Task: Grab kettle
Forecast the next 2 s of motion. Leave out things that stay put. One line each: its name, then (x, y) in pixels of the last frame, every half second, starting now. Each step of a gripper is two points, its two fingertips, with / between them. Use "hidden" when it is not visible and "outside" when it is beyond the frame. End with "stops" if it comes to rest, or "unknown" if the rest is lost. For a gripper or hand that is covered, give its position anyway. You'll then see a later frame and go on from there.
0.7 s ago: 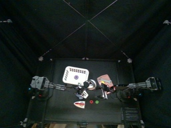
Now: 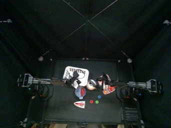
robot's left gripper: (81, 82)/(83, 86) (79, 76)/(80, 80) (70, 81)/(70, 85) (69, 81)/(69, 86) (69, 81)/(69, 85)
robot's right gripper: (94, 87)/(94, 82) (92, 79)/(95, 76) (92, 82)/(95, 79) (91, 84)/(95, 81) (91, 85)/(95, 81)

